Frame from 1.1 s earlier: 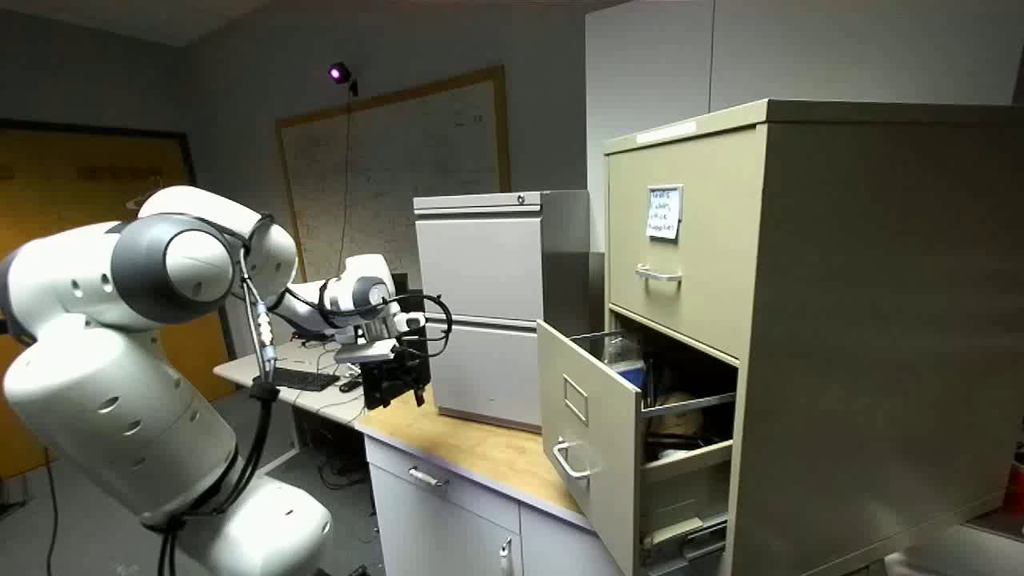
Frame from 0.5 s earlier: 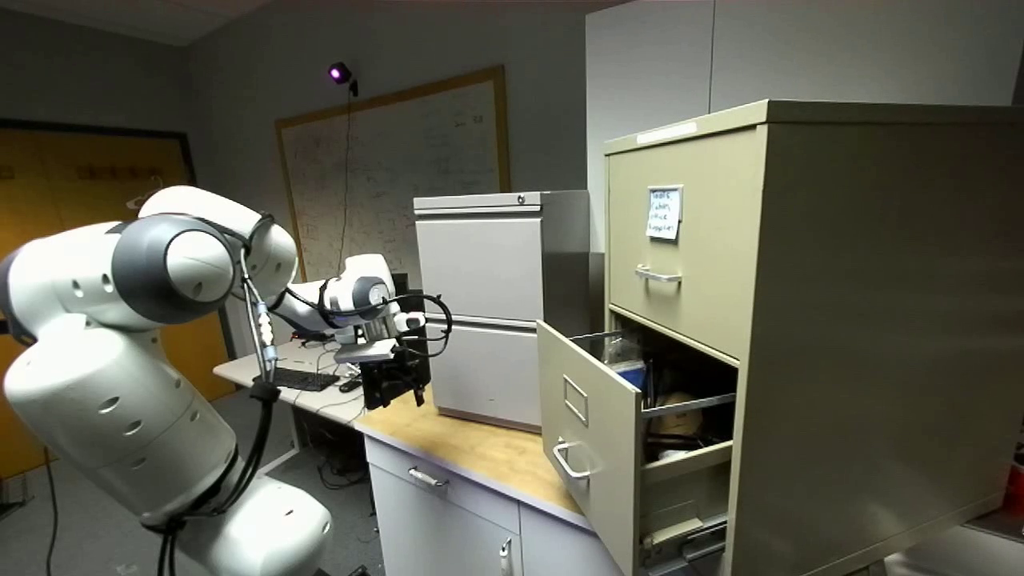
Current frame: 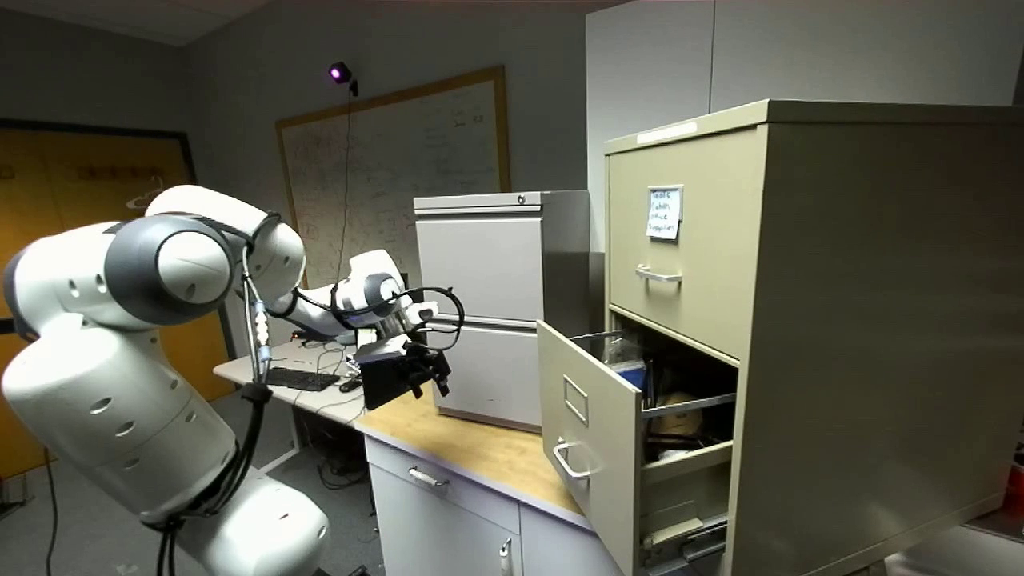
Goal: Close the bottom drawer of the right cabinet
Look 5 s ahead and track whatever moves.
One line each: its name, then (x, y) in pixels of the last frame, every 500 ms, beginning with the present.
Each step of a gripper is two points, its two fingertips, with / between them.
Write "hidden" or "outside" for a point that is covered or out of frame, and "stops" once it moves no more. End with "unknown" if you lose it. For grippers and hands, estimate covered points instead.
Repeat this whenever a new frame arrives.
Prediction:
beige metal file drawer: (627, 435) (627, 435) (627, 435) (628, 435) (631, 434) (639, 433) (647, 431) stops
gripper: (445, 393)/(420, 395) (486, 399)/(479, 398) (515, 406)/(515, 405) (535, 398)/(535, 398) (545, 387)/(545, 387) (558, 381)/(558, 381) (579, 371)/(579, 371) (593, 347)/(593, 347) (584, 347)/(584, 347) (562, 361)/(562, 361) (581, 391)/(581, 391)

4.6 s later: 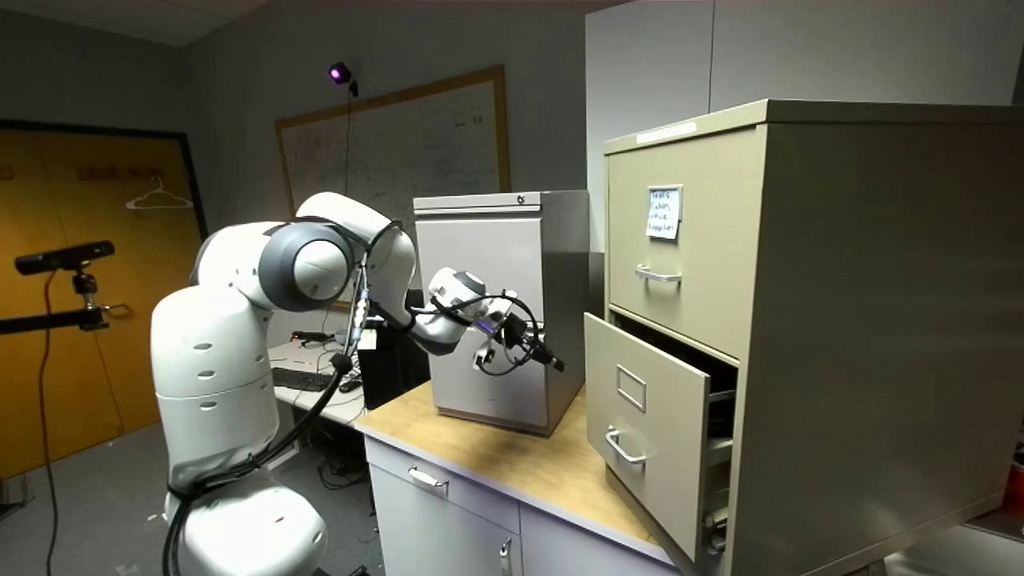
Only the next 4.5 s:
gripper: (564, 367)/(564, 367) (587, 395)/(587, 395) (610, 395)/(610, 395) (610, 393)/(610, 393) (610, 392)/(610, 392) (592, 367)/(592, 367) (594, 358)/(594, 358) (602, 352)/(602, 352) stops

